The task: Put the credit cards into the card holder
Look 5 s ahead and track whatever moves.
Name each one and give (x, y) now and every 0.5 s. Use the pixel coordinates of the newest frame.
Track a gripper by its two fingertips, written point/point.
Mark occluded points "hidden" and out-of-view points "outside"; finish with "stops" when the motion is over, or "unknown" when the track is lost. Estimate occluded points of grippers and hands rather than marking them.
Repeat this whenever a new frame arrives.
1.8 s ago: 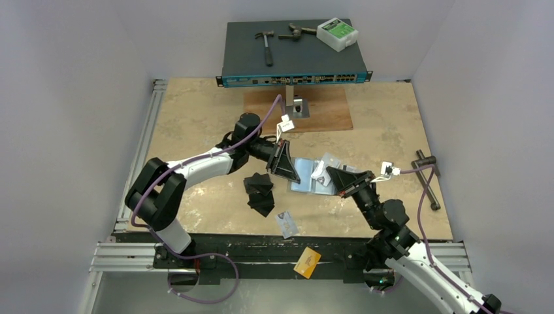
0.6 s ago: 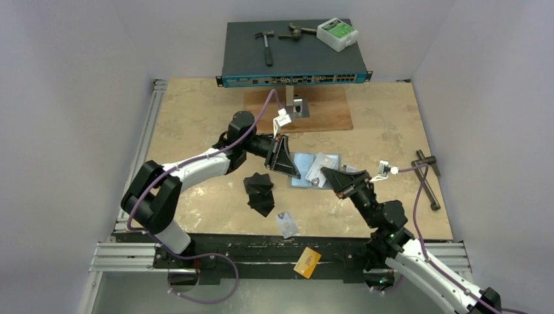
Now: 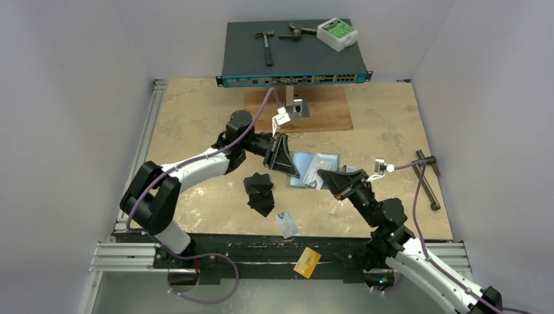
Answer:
grey card holder with blue sleeves: (313, 171) (312, 171) (311, 173) (305, 171) (306, 204) stops
silver credit card: (317, 172) (314, 173) (313, 174) (312, 178) (318, 187) (317, 206) stops
robot's left gripper: (300, 174)/(300, 175) (299, 175)/(299, 175) (298, 176)/(298, 177) (294, 173)/(294, 173) (295, 201)/(296, 201) (296, 202)/(301, 203) (284, 196)/(292, 199) stops
robot's right gripper: (318, 170)/(318, 170) (316, 170)/(316, 170) (315, 172)/(315, 172) (313, 175)/(313, 175) (319, 185)/(320, 185) (316, 201)/(316, 201) (315, 208)/(315, 208) stops

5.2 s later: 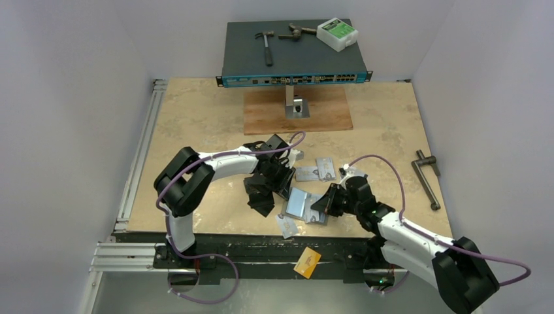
robot's left gripper: (286, 197)/(288, 198) (284, 196)/(288, 198) (280, 186)/(285, 190) (290, 196)/(292, 200) (287, 199)/(289, 203) stops

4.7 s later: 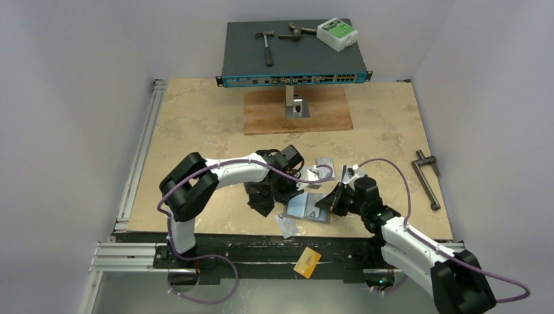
robot's left gripper: (286, 201)/(286, 203) (286, 201)/(286, 203) (285, 201)/(286, 202) (285, 201)/(285, 202) (280, 199)/(280, 200) (281, 189)/(281, 191) (288, 197)/(288, 199) (292, 201)/(291, 203) stops

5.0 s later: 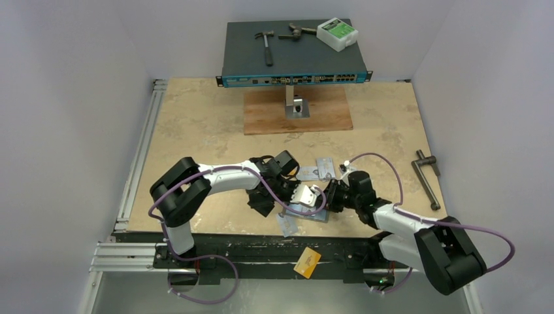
robot's right gripper: (311, 202)/(313, 203) (312, 203)/(314, 204) (310, 202)/(311, 203) (312, 200)/(313, 200) (310, 200)/(310, 201) (304, 201)/(307, 202) (301, 203)/(311, 205) (306, 206)/(316, 208) (308, 207)/(311, 208) (303, 206)/(307, 207) (298, 206)/(302, 206)

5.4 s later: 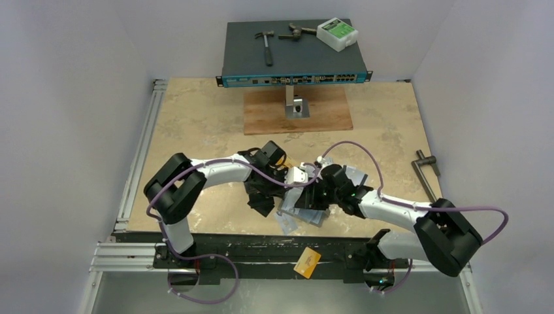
grey card holder with blue sleeves: (302, 207) (302, 207) (303, 206) (303, 206) (303, 206) (303, 206) (300, 208) (298, 213) (295, 217) (294, 220) (292, 220)
silver credit card: (293, 203) (294, 202) (294, 202) (294, 201) (294, 201) (293, 201) (290, 205) (289, 211) (285, 216) (283, 221) (281, 224)
robot's left gripper: (284, 196)/(284, 197) (282, 186)/(283, 188) (283, 192)/(286, 195) (280, 187)/(284, 188) (281, 189)/(286, 191) (284, 191)/(289, 193) (280, 191)/(289, 194) (282, 193)/(289, 195) (290, 193)/(294, 194) (282, 188)/(285, 193) (261, 197)/(254, 214)
robot's right gripper: (295, 205)/(303, 205) (312, 201)/(329, 204) (321, 209)/(334, 212) (326, 212)/(333, 214) (320, 210)/(334, 213) (328, 210)/(330, 210) (330, 215)/(331, 215) (329, 215)/(331, 215) (327, 215)/(328, 215) (325, 215)/(327, 215) (320, 210)/(321, 210)

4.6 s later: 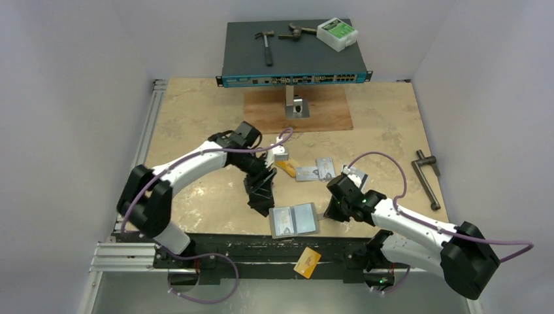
grey card holder with blue sleeves: (293, 220) (291, 220) (292, 220) (292, 219) (290, 217) (291, 217) (294, 215) (299, 213) stops
robot's left gripper: (271, 189)/(272, 197) (263, 198)/(252, 219) (283, 219)/(266, 239) (290, 217)/(273, 236) (300, 201)/(286, 222) (311, 196)/(296, 216) (316, 191)/(302, 212) (303, 185)/(293, 209) (295, 176)/(294, 202) (275, 145)/(286, 165) (263, 154)/(273, 169)
robot's right gripper: (325, 214)/(326, 215) (321, 210)/(322, 210) (323, 211)/(324, 212) (322, 211)/(323, 211) (322, 211)/(323, 211) (320, 211)/(322, 211) (322, 213)/(323, 213) (321, 213)/(323, 214) (312, 204)/(332, 214) (321, 201)/(331, 206) (306, 191)/(309, 192)

